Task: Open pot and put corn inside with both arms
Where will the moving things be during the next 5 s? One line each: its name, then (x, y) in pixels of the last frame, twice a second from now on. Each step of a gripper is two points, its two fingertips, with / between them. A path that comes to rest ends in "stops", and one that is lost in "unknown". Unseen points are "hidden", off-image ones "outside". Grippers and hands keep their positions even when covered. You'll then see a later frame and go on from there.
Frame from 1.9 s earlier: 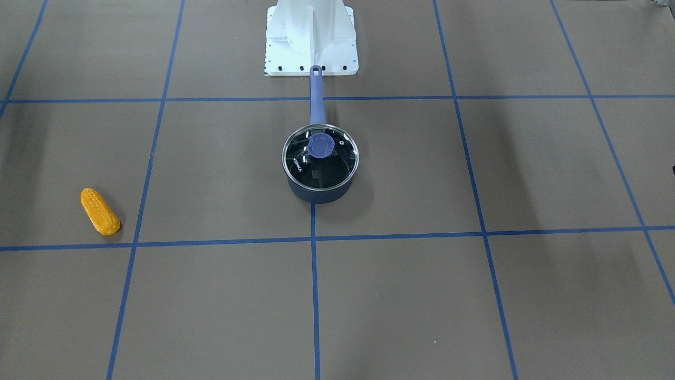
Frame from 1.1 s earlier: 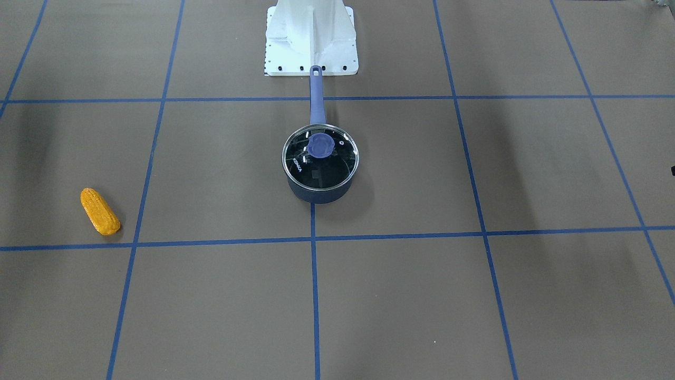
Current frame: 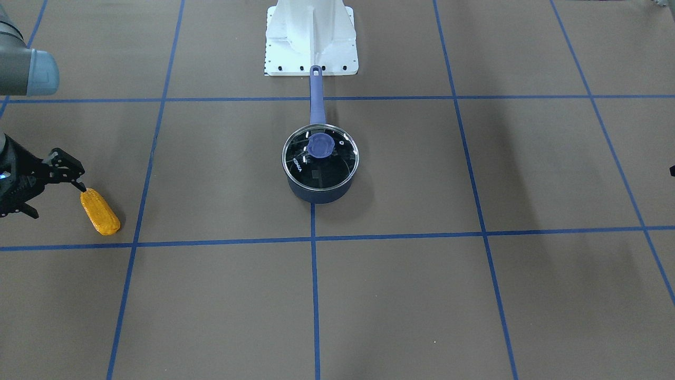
yellow corn cob: (100, 211) (100, 211) (100, 211) (100, 211) (100, 211) (100, 211) (99, 212) (98, 214) (94, 217) (83, 221) (75, 227)
robot's left gripper: outside/(674, 173) outside/(670, 173) outside/(667, 173) outside/(667, 173) outside/(667, 173) outside/(667, 173) outside/(667, 173) outside/(667, 173) outside/(667, 174) outside/(668, 178) (670, 202)/(630, 195)
robot's right gripper: (82, 190)/(38, 214) (96, 196)/(55, 218) (110, 193)/(72, 215) (114, 195)/(78, 216) (116, 201)/(85, 220) (114, 203)/(86, 220) (110, 205)/(90, 218) (107, 207)/(88, 218) (105, 210)/(87, 221) (94, 215)/(77, 225) (80, 223)/(61, 233)

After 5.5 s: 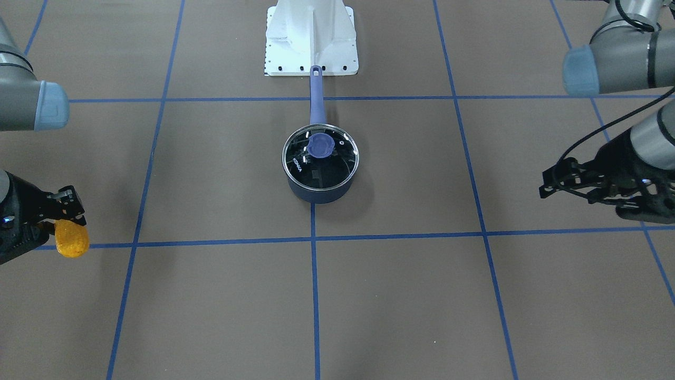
yellow corn cob: (66, 232) (78, 233) (102, 226) (124, 218) (134, 215) (145, 212) (145, 212) (145, 212) (145, 212) (163, 206) (183, 200)
glass lid with blue knob: (321, 156) (321, 156) (321, 156) (321, 156) (321, 156) (321, 156) (319, 157) (318, 157) (316, 157) (331, 162) (346, 166)
robot's left gripper: (589, 200)/(544, 194) (480, 184)/(435, 181) (391, 162)/(348, 157) (352, 150)/(311, 142) (337, 154)/(298, 147) (338, 155)/(300, 148) (338, 154)/(305, 149) (333, 151)/(305, 146) (329, 148)/(305, 144) (329, 147)/(304, 143) (341, 155)/(316, 149)
robot's right gripper: (82, 222)/(62, 232) (93, 223)/(72, 232) (119, 213)/(98, 222) (152, 203)/(131, 211) (160, 201)/(140, 209) (161, 200)/(140, 209) (161, 200)/(140, 208) (160, 200)/(140, 208) (160, 201)/(140, 209) (162, 200)/(142, 209) (180, 194)/(160, 203)

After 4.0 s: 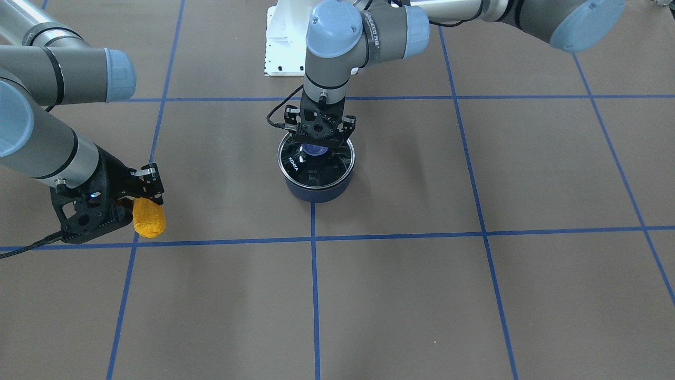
yellow corn cob: (145, 212) (164, 206) (183, 200) (221, 185) (274, 163) (313, 157) (314, 162) (315, 166) stops
glass lid with blue knob: (316, 157) (332, 162) (347, 167) (385, 173) (442, 181) (489, 185) (506, 180) (524, 175) (529, 174) (524, 175) (523, 176)
robot's left gripper: (329, 148)/(305, 144) (329, 147)/(304, 143) (343, 155)/(317, 150) (399, 164)/(373, 157) (462, 174)/(436, 166) (506, 179)/(480, 169) (522, 179)/(496, 169) (542, 170)/(518, 161) (551, 174)/(529, 165) (542, 172)/(521, 162) (558, 176)/(525, 161)
robot's right gripper: (160, 201)/(140, 209) (162, 200)/(142, 208) (182, 194)/(162, 202) (232, 174)/(213, 182) (283, 149)/(265, 158) (317, 145)/(301, 155) (328, 141)/(305, 155) (335, 132)/(301, 155) (336, 131)/(301, 154) (336, 131)/(302, 154) (329, 138)/(294, 161)

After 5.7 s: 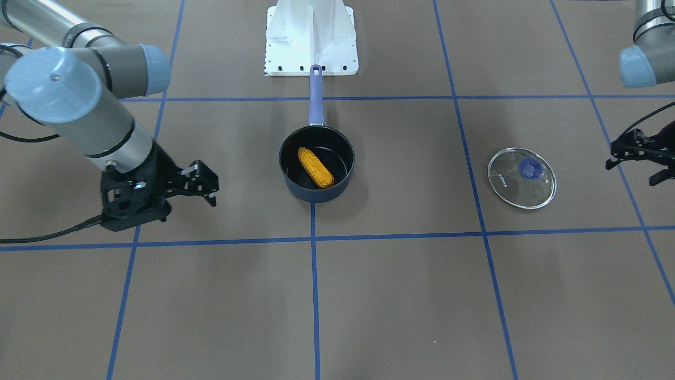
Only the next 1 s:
robot's left gripper: (651, 181)/(610, 166) outside/(658, 152) outside/(674, 145)
robot's right gripper: (212, 204)/(167, 218) (79, 254)/(21, 260) outside

